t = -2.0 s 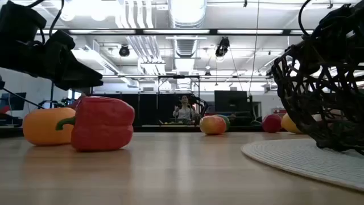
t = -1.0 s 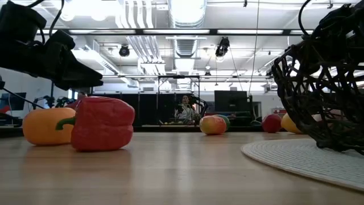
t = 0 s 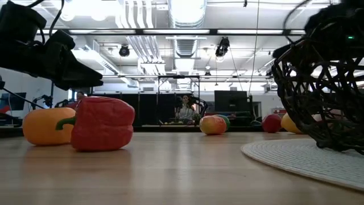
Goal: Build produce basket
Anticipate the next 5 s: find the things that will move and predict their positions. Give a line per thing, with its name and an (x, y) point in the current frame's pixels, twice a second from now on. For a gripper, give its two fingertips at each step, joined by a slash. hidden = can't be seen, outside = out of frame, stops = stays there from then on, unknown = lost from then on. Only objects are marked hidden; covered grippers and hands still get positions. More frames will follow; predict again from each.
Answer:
red-yellow mango: (213, 125) (213, 125) (213, 125) (220, 119) (225, 89) (286, 33) (353, 74) hidden hidden hidden hidden
robot's right gripper: (268, 76)/(268, 77) (212, 89)/(211, 88) (205, 115)/(195, 109) (219, 138)/(207, 131) (217, 105)/(215, 102) (261, 31)/(262, 42) (356, 108)/(359, 113) outside (301, 60)/(310, 63) (280, 93)/(289, 87) (285, 120)/(297, 116)

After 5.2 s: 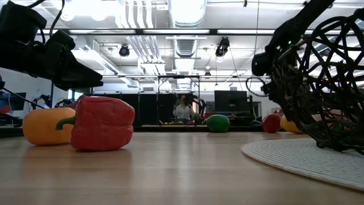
yellow lemon: (294, 122) (286, 93) (293, 64) (345, 51) (343, 105) (338, 108) (337, 108) stops
dark red plum: (272, 124) (272, 124) (272, 124) (272, 124) (272, 124) (272, 124) (272, 124) (270, 121) (268, 117) (266, 112) (278, 71)
robot's right gripper: (284, 128)/(293, 123) (282, 126)/(289, 122) (279, 56)/(286, 68) outside (332, 121)/(347, 126) (300, 49)/(313, 73) (260, 76)/(272, 79) (258, 113)/(269, 110) (258, 126)/(271, 124) (256, 126)/(265, 123) (265, 86)/(272, 82)

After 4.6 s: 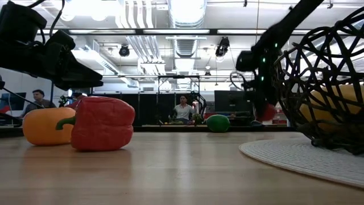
dark red plum: (265, 112) (282, 61) hidden hidden hidden hidden hidden hidden hidden hidden hidden
robot's right gripper: (256, 120)/(265, 117) (274, 79)/(280, 77) outside outside outside outside outside outside outside (287, 73)/(289, 72) (303, 96)/(316, 93)

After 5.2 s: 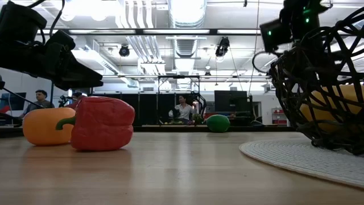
pale pink peach: hidden hidden hidden (311, 80) (348, 20) hidden hidden hidden hidden hidden hidden
robot's right gripper: (307, 111)/(323, 105) (306, 132)/(325, 124) (317, 143)/(329, 132) (296, 97)/(306, 93) (359, 33)/(333, 48) outside outside outside outside outside outside/(349, 67)

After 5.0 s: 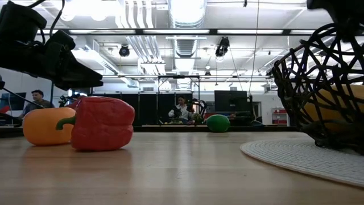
pink dragon fruit: (83, 115) (83, 115) (83, 115) (83, 115) (83, 115) (83, 115) (83, 115) (81, 115) (88, 95) (154, 50) (231, 54)
robot's left gripper: (101, 86)/(100, 82) (101, 86)/(100, 82) (102, 83)/(100, 83) (106, 63)/(107, 47) (117, 48)/(119, 30) (92, 83)/(107, 84) (84, 112)/(101, 114) (95, 128)/(106, 129) (128, 91)/(128, 91) outside outside
robot's right gripper: outside/(345, 64) outside outside outside outside outside outside outside outside outside outside

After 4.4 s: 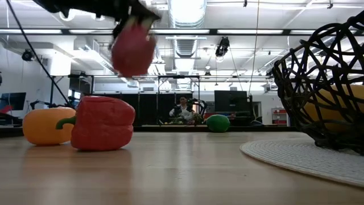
pink dragon fruit: (134, 48) (210, 53) (287, 57) (347, 65) stops
red bell pepper: (101, 124) (101, 124) (101, 124) (101, 124) (101, 124) (101, 124) (101, 124) (101, 124) (112, 124) (123, 124) (135, 115)
robot's left gripper: (161, 13)/(161, 13) outside outside outside outside outside outside (50, 116)/(49, 117) (81, 124)/(82, 125) (89, 124)/(95, 129) (104, 123)/(105, 127)

